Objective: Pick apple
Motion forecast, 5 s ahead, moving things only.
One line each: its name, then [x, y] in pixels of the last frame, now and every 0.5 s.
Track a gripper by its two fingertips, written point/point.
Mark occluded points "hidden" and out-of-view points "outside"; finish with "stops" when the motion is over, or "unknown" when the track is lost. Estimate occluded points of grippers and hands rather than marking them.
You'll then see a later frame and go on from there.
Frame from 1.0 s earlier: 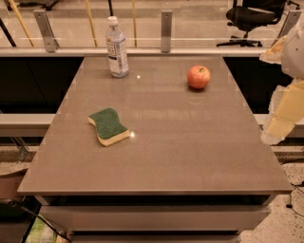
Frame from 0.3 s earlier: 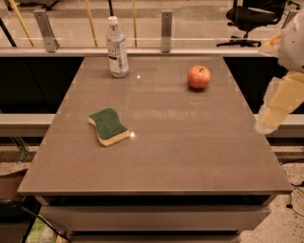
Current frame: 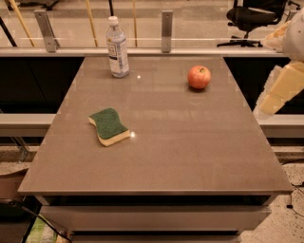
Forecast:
robot gripper: [257, 114]/[262, 43] [256, 100]/[266, 38] [254, 93]/[268, 40] [249, 87]/[269, 39] [243, 84]/[267, 42] [240, 83]/[264, 42] [231, 81]/[254, 42] [219, 82]/[241, 48] [209, 85]/[231, 55] [202, 87]/[223, 58] [195, 88]/[214, 60]

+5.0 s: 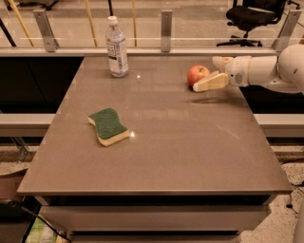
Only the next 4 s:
red apple: [199, 77] [199, 77] [199, 77] [197, 77] [197, 76] [197, 70] [197, 60] [202, 44] [202, 28]
robot gripper: [195, 88]/[214, 60] [192, 84]/[207, 63] [191, 80]/[201, 65] [190, 80]/[199, 65] [190, 79]/[199, 65] [190, 73]/[199, 58] [190, 62]/[200, 47] [192, 47]/[204, 30] [191, 32]/[206, 13]

